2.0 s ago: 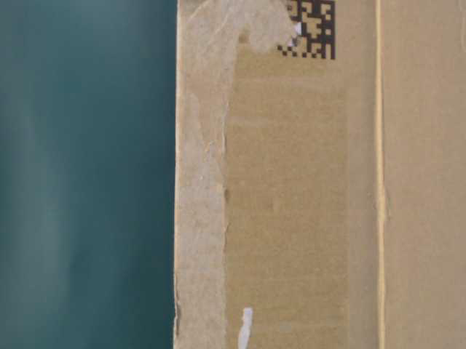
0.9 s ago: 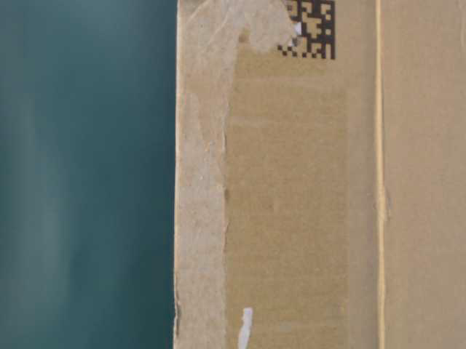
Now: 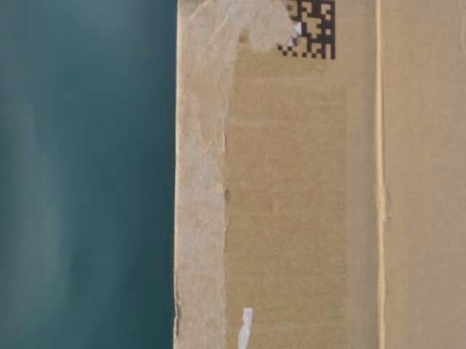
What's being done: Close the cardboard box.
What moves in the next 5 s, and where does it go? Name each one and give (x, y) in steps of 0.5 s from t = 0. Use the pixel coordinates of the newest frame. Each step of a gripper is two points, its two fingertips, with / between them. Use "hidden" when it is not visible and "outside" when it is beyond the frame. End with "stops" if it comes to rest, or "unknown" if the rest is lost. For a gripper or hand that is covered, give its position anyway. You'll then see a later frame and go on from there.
left gripper: outside outside (290, 292)/(293, 295) (271, 218)/(274, 221) (262, 156)/(265, 159) (281, 144)/(284, 147) (291, 139)/(294, 142) stops
right gripper: outside (244, 98)/(248, 95) (285, 103)/(289, 100) (285, 103)/(289, 100) (285, 103)/(289, 100) (285, 103)/(289, 100) (280, 103)/(284, 99) (256, 101)/(260, 97) (114, 80)/(126, 76) outside outside

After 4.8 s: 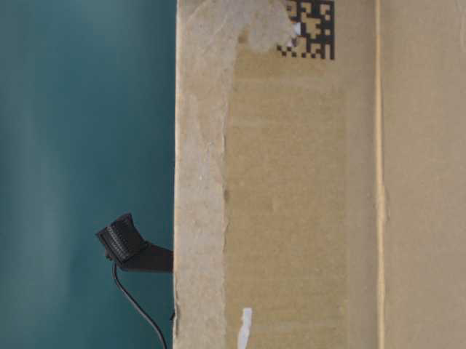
cardboard box: (320, 174) (336, 175) (363, 178) (361, 180) (360, 180) (360, 180) (360, 180) (358, 180) (353, 181) (348, 181) (359, 180)
left gripper: (291, 135)/(294, 138) (291, 135)/(294, 138) (293, 137)/(298, 140) (279, 139)/(285, 144) (226, 155)/(234, 159) (160, 187)/(166, 190) (214, 205)/(217, 210) (242, 207)/(243, 212) (238, 202)/(239, 208) (234, 197)/(236, 204) (259, 194)/(261, 202)
right gripper: outside (213, 52)/(224, 47) (308, 71)/(319, 66) (317, 73)/(328, 68) (323, 73)/(333, 69) (323, 74)/(333, 69) (322, 74)/(333, 69) (321, 75)/(332, 70) (320, 76)/(331, 70) (319, 76)/(330, 71) (317, 78)/(327, 73)

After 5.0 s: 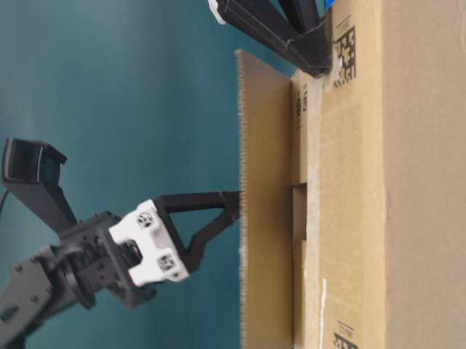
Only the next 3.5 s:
cardboard box: (358, 180) (379, 177) stops
left gripper: (258, 194)/(260, 201) (312, 211)/(315, 218) (310, 212)/(312, 219) (305, 212)/(311, 220) (252, 255)/(266, 263) (284, 317)/(298, 324) (298, 320)/(310, 326) (312, 323)/(323, 329)
right gripper: (317, 78)/(328, 73) (307, 85)/(317, 80) (291, 94)/(302, 89) (308, 87)/(318, 82) stops

